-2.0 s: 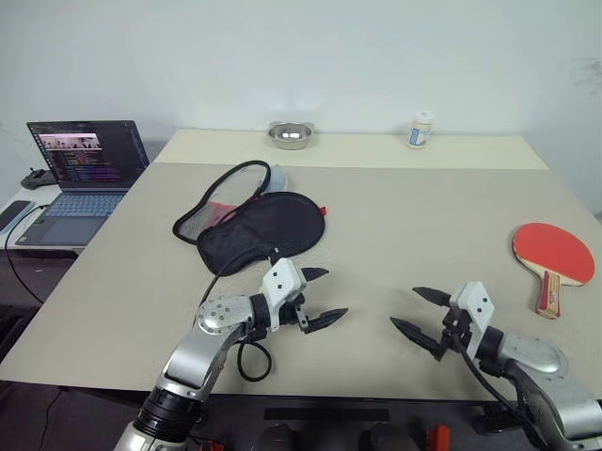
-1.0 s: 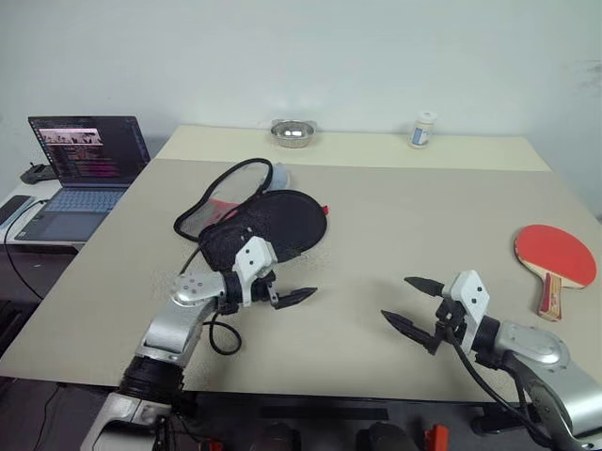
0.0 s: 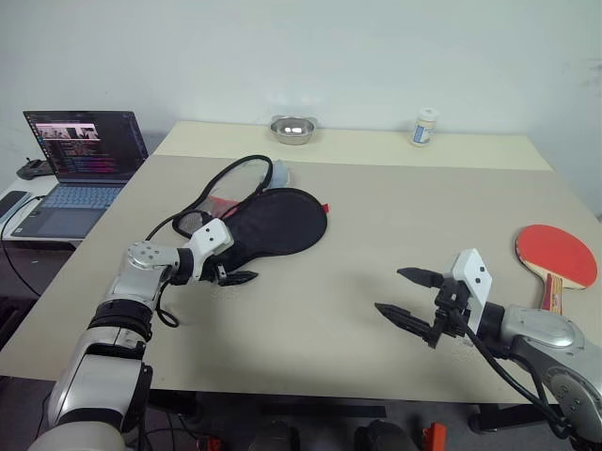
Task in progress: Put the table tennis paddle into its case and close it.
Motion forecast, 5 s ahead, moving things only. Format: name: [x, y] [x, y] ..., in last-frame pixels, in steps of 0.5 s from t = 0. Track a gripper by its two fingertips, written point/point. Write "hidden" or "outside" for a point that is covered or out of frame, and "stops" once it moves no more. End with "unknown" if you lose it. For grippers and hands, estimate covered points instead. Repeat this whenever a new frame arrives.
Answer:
red and black paddle case: [248, 217] [259, 214] [336, 222] [352, 226] [347, 229] [347, 229] [343, 229] [343, 229] [354, 237] [370, 250] [373, 249]
blue and white plush keychain: [274, 179] [282, 178] [326, 193] [326, 193] [321, 193] [321, 193] [316, 193] [316, 193] [319, 195] [327, 205] [327, 205]
left gripper: [247, 249]/[259, 274] [257, 260]/[262, 265] [338, 274]/[341, 279] [368, 277]/[373, 283] [353, 264]/[365, 292] [321, 256]/[330, 291] [312, 257]/[319, 294] [313, 261]/[319, 298] [316, 264]/[324, 303] [321, 267]/[327, 305] [325, 269]/[332, 307]
right gripper: [396, 271]/[374, 303] [400, 268]/[377, 303] [427, 293]/[407, 329] [435, 290]/[413, 325] [421, 269]/[393, 290] [388, 282]/[360, 293] [361, 272]/[341, 282] [354, 275]/[348, 279] [391, 281]/[387, 285] [441, 273]/[437, 278] [445, 271]/[441, 274]

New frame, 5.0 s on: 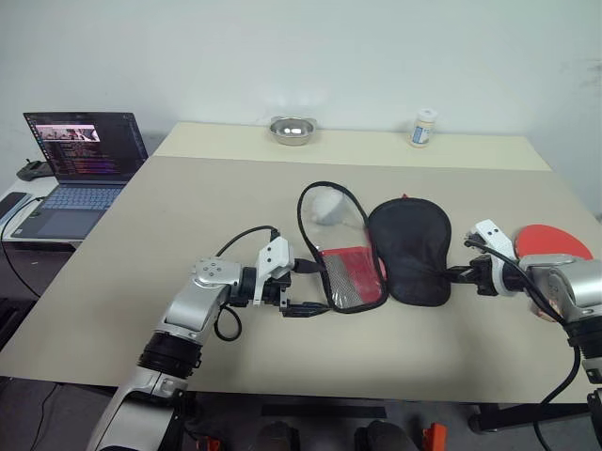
red table tennis paddle: [553, 264] [553, 264] [553, 264] [553, 264] [553, 264] [553, 264] [544, 260] [492, 215] [415, 232] [410, 241] [409, 242]
left gripper: [325, 269]/[332, 307] [329, 265]/[336, 305] [332, 259]/[340, 300] [335, 239]/[347, 279] [338, 224]/[352, 263] [345, 225]/[357, 266] [341, 229]/[353, 270] [340, 228]/[354, 268] [336, 225]/[350, 262] [336, 226]/[349, 264] [301, 241]/[315, 276]
right gripper: [445, 271]/[441, 274] [476, 265]/[458, 275] [509, 257]/[479, 269] [538, 268]/[501, 275] [560, 279]/[518, 280] [546, 276]/[529, 280] [539, 277]/[532, 281] [498, 242]/[491, 245] [420, 256]/[413, 259] [419, 266]/[413, 269] [425, 257]/[394, 270]

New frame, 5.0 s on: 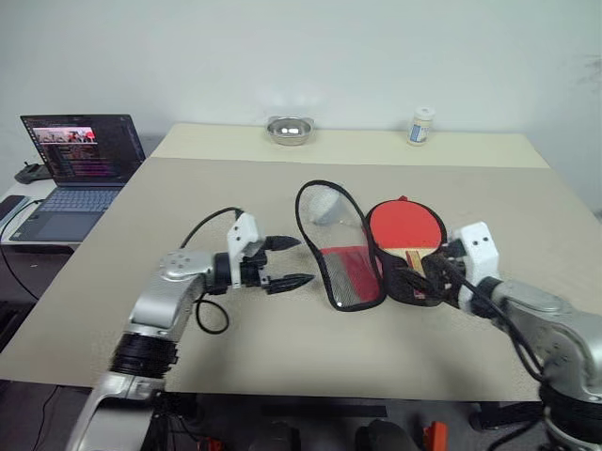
red and black paddle case: [372, 249] [372, 249] [385, 250] [401, 251] [407, 251] [407, 251] [406, 251] [385, 256] [362, 282] [372, 315] [376, 321]
red table tennis paddle: [409, 242] [409, 242] [409, 242] [409, 242] [409, 242] [409, 242] [407, 243] [384, 249] [360, 272] [370, 299] [374, 304]
blue and white plush keychain: [327, 205] [327, 205] [327, 205] [327, 205] [333, 204] [331, 204] [327, 205] [324, 205] [316, 217] [315, 237] [319, 241]
left gripper: [301, 241]/[315, 276] [289, 242]/[307, 269] [320, 235]/[338, 263] [354, 228]/[369, 259] [348, 234]/[359, 269] [341, 234]/[352, 271] [337, 239]/[348, 276] [324, 253]/[330, 291] [311, 278]/[313, 319] [311, 299]/[310, 343] [313, 297]/[312, 340]
right gripper: [425, 257]/[394, 270] [456, 249]/[436, 288] [466, 244]/[444, 279] [479, 242]/[452, 269] [475, 243]/[442, 255] [459, 253]/[425, 260] [439, 254]/[419, 260] [404, 263]/[399, 267] [382, 291]/[378, 295] [390, 324]/[386, 329] [388, 316]/[379, 327]

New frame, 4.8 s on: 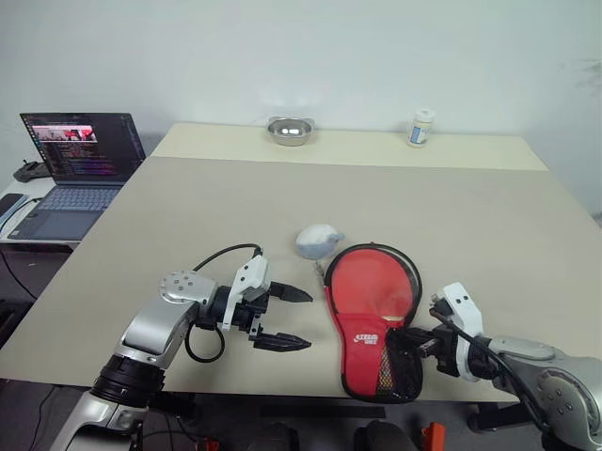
blue and white plush keychain: [319, 241] [319, 241] [319, 241] [319, 241] [323, 246] [323, 246] [323, 243] [322, 243] [327, 240] [352, 225] [384, 226]
left gripper: [313, 300]/[311, 344] [313, 292]/[313, 335] [311, 271]/[317, 309] [300, 199]/[320, 228] [312, 223]/[327, 250] [317, 230]/[330, 254] [319, 227]/[332, 248] [318, 231]/[329, 248] [322, 233]/[330, 247] [347, 222]/[356, 234] [379, 224]/[386, 237]
right gripper: [393, 329]/[388, 335] [379, 298]/[364, 315] [367, 272]/[343, 298] [368, 272]/[343, 297] [365, 270]/[341, 294] [364, 272]/[340, 297] [363, 275]/[339, 302] [362, 276]/[339, 303] [362, 277]/[339, 303] [364, 280]/[341, 307] [364, 284]/[341, 311]

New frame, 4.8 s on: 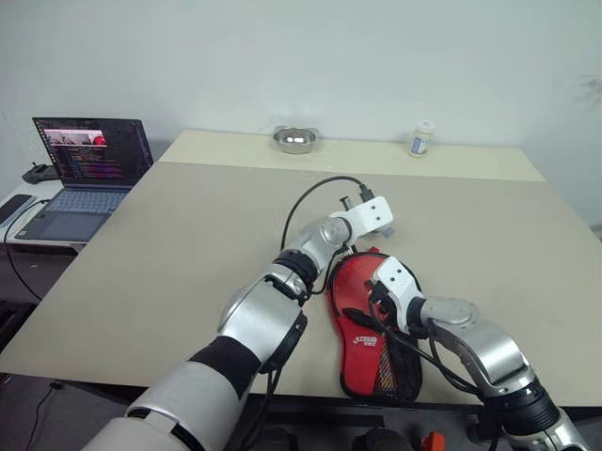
blue and white plush keychain: [373, 223] [402, 231] [431, 240] [443, 246] [446, 255] hidden hidden [441, 239] [441, 238] [442, 240] [455, 270]
left gripper: [368, 221]/[375, 233] [396, 228]/[403, 242] [424, 236]/[430, 251] [436, 242]/[442, 258] [439, 245]/[442, 266] [450, 216]/[458, 256] [419, 234]/[426, 275] [388, 252]/[393, 294] [385, 270]/[394, 307] stops
right gripper: [364, 283]/[341, 310] [364, 286]/[341, 313] [365, 289]/[341, 317] [365, 289]/[340, 318] [363, 289]/[338, 317] [360, 287]/[337, 316] [394, 282]/[373, 316] [427, 277]/[409, 317] [457, 234]/[429, 254] [453, 229]/[433, 243] [465, 260]/[453, 272]

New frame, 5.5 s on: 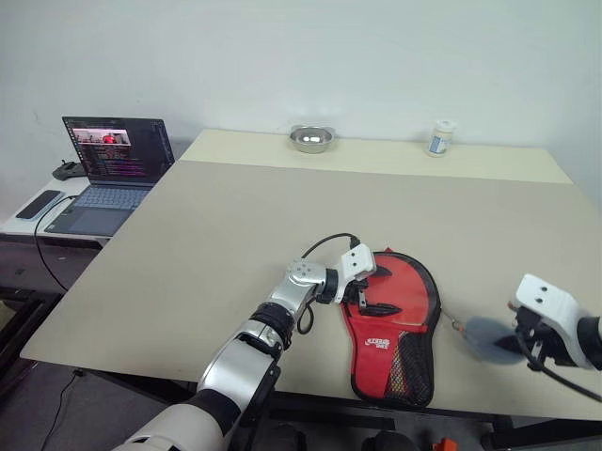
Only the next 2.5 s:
blue and white plush keychain: [493, 340] [484, 412] [471, 440] [448, 435] [423, 430] [413, 428]
left gripper: [392, 273]/[402, 310] [396, 275]/[406, 312] [396, 274]/[407, 311] [392, 270]/[403, 307] [363, 250]/[375, 286] [343, 241]/[357, 276]
right gripper: [502, 331]/[493, 343] [491, 403]/[481, 418] [482, 430]/[471, 449] [465, 390]/[453, 428] [455, 289]/[435, 318] [453, 248]/[429, 270]

